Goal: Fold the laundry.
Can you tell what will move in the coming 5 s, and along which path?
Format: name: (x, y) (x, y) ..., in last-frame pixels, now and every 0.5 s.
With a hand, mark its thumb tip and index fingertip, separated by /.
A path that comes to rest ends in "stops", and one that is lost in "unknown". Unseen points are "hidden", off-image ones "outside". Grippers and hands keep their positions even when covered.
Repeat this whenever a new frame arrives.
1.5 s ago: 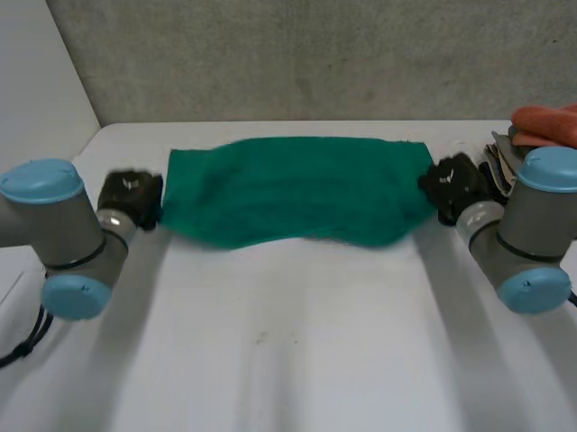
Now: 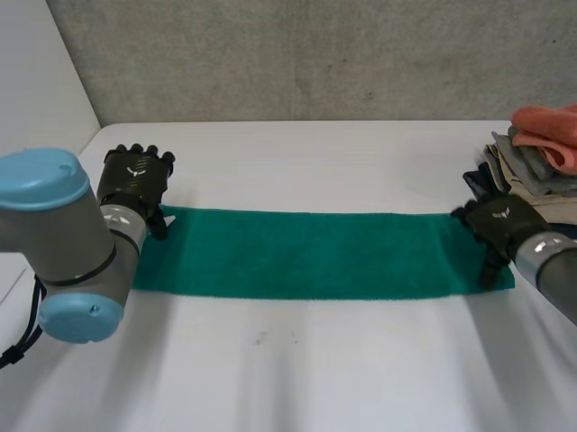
green towel: (320, 254) (304, 257) (287, 261) (278, 264) (280, 269) (281, 273) (280, 274) (276, 274) (275, 274) (274, 271) (306, 210)
left robot hand: (161, 236)/(170, 158) (156, 227)/(161, 146) (151, 219)/(153, 134) (154, 215)/(156, 129) (170, 220)/(176, 133) (186, 224)/(195, 137) (274, 256)/(290, 170) (248, 295)/(264, 217) (284, 239)/(332, 145) (288, 256)/(348, 164) (277, 240)/(339, 146)
right robot hand: (487, 284)/(453, 213) (393, 288)/(348, 221) (298, 291)/(243, 229) (248, 294)/(187, 235) (263, 299)/(206, 237) (278, 303)/(225, 239) (341, 268)/(324, 183) (321, 310)/(292, 237) (316, 328)/(274, 249) (304, 323)/(263, 256) (333, 238)/(305, 195)

